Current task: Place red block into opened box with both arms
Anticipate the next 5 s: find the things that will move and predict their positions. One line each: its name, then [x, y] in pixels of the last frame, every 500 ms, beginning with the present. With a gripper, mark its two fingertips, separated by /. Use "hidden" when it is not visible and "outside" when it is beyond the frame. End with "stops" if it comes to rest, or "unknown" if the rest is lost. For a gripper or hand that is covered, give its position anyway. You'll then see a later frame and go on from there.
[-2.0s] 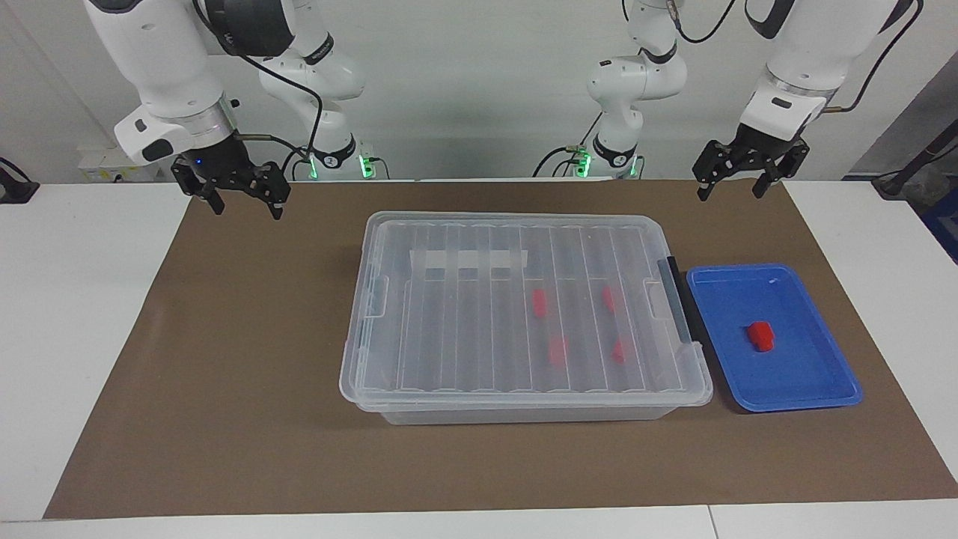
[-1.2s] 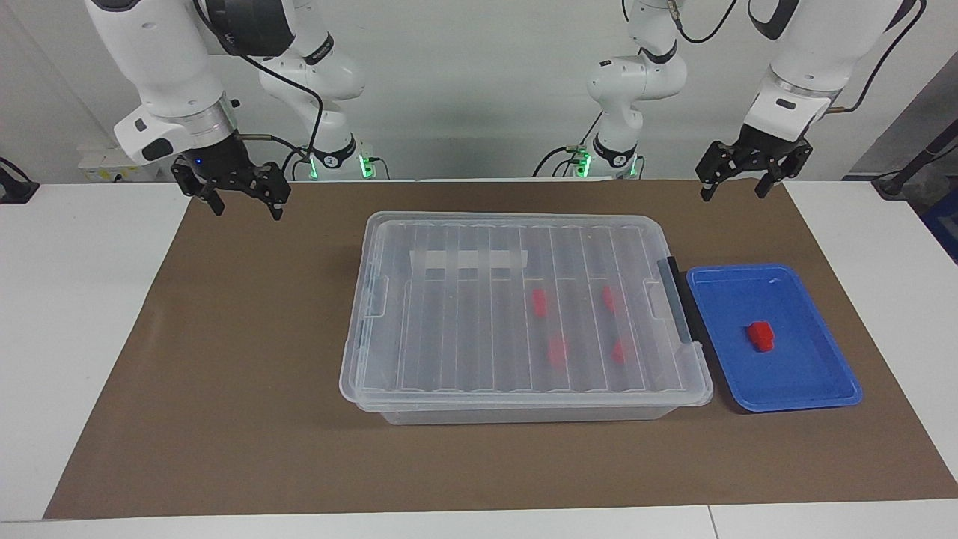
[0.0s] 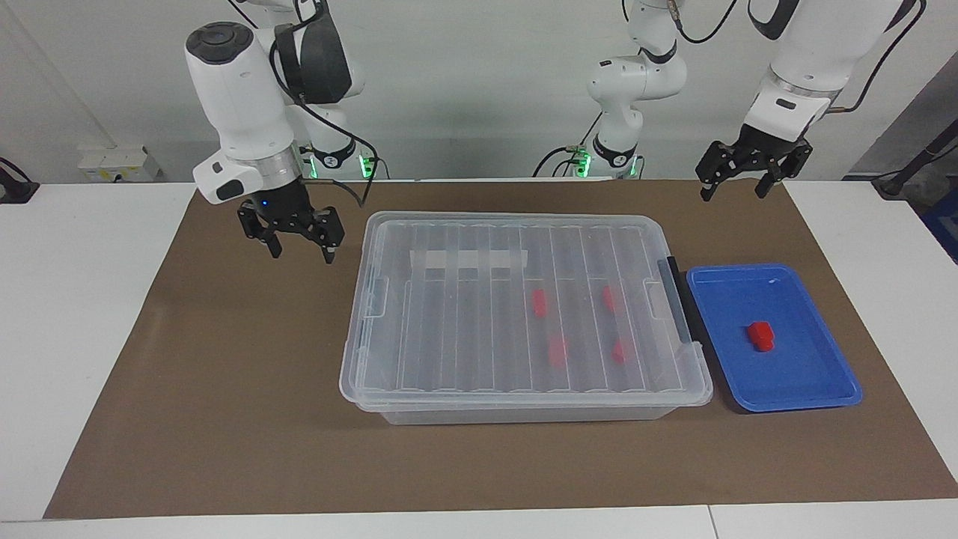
clear plastic box lid: [519, 304] [519, 304] [519, 304] [519, 304] [498, 304] [457, 304] [419, 304] [395, 304] [387, 304] stops
robot's left gripper: [709, 198]/[759, 194] [708, 198]/[759, 194] [708, 198]/[759, 194] [708, 198]/[759, 194] [708, 198]/[759, 194] [708, 198]/[759, 194] [769, 204]/[816, 194] [798, 261]/[842, 249] [797, 325]/[837, 314] [754, 332]/[790, 322] [742, 341]/[778, 333]
robot's right gripper: [285, 257]/[333, 262] [312, 279]/[358, 283] [323, 294]/[367, 297] [317, 295]/[362, 297] [288, 302]/[335, 297] [248, 310]/[296, 297] [215, 315]/[260, 293] [209, 317]/[251, 291] [204, 317]/[246, 290] [203, 290]/[252, 272] [229, 253]/[281, 248]

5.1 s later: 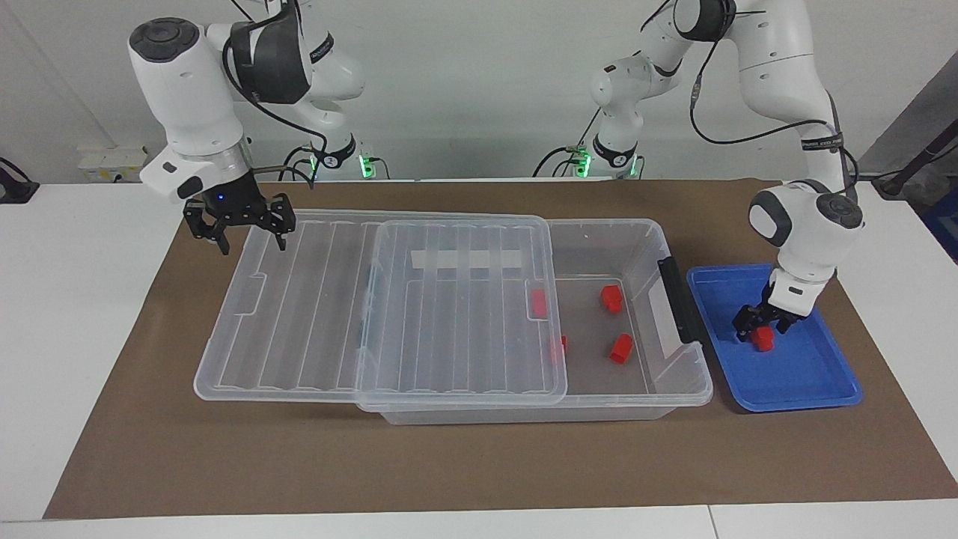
red block: [760, 335] [760, 335] [761, 336] [762, 337] [765, 337] [750, 319] [687, 275] [645, 278] [609, 298] [589, 312] [583, 320]
robot's left gripper: [745, 340]/[782, 332] [752, 337]/[792, 330] [750, 338]/[785, 333] [753, 341]/[770, 338] [757, 337]/[772, 335] [767, 292]/[783, 289] [647, 262]/[662, 257] [616, 291]/[630, 286] [588, 308]/[601, 303] [574, 321]/[586, 317] [570, 326]/[582, 322]
robot's right gripper: [228, 250]/[281, 247] [208, 222]/[262, 222] [204, 212]/[258, 214] [206, 213]/[259, 215] [206, 213]/[260, 216] [206, 213]/[260, 216] [205, 212]/[261, 215] [204, 212]/[259, 215] [204, 212]/[259, 215] [199, 212]/[253, 216] [193, 214]/[247, 219]

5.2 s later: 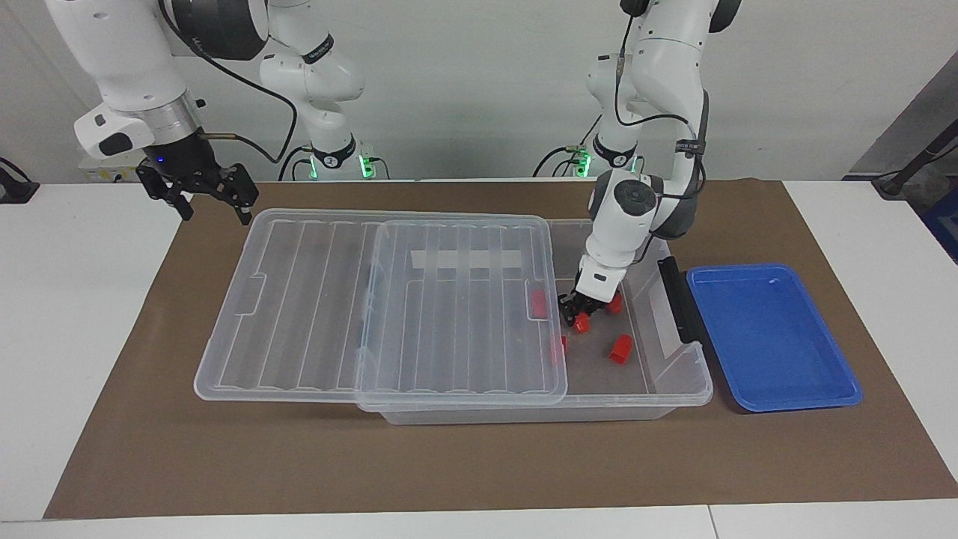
clear plastic box lid: [386, 304] [386, 304] [386, 304] [386, 304] [386, 304] [386, 304] [387, 304] [418, 304] [451, 304] [486, 304] [505, 304]
robot's left gripper: [570, 326]/[582, 322] [572, 327]/[585, 323] [572, 330]/[586, 327] [569, 330]/[590, 325] [569, 326]/[605, 316] [590, 300]/[629, 284] [657, 262]/[700, 242] [778, 247]/[829, 238] [802, 231]/[856, 232] [784, 226]/[839, 229] [777, 214]/[832, 218]
robot's right gripper: [185, 220]/[239, 225] [166, 253]/[211, 258] [186, 293]/[201, 295] [200, 304]/[201, 305] [202, 306]/[203, 306] [203, 306]/[204, 306] [216, 307]/[217, 307] [252, 308]/[252, 308] [293, 306]/[293, 306] [323, 301]/[323, 301] [336, 298]/[336, 298]

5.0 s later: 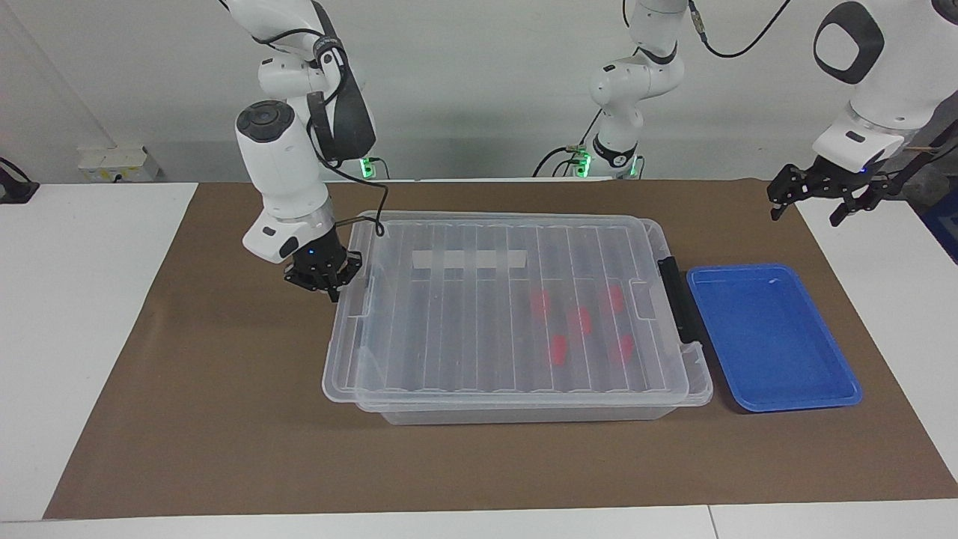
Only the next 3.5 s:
clear plastic box lid: [504, 304] [521, 304] stops
robot's left gripper: [778, 215]/[833, 219] [764, 201]/[821, 207] stops
robot's right gripper: [336, 298]/[336, 298] [354, 292]/[354, 292] [355, 292]/[356, 292] [339, 286]/[339, 286] [302, 265]/[302, 265] [250, 244]/[269, 246] [201, 196]/[255, 203] [207, 196]/[261, 203]

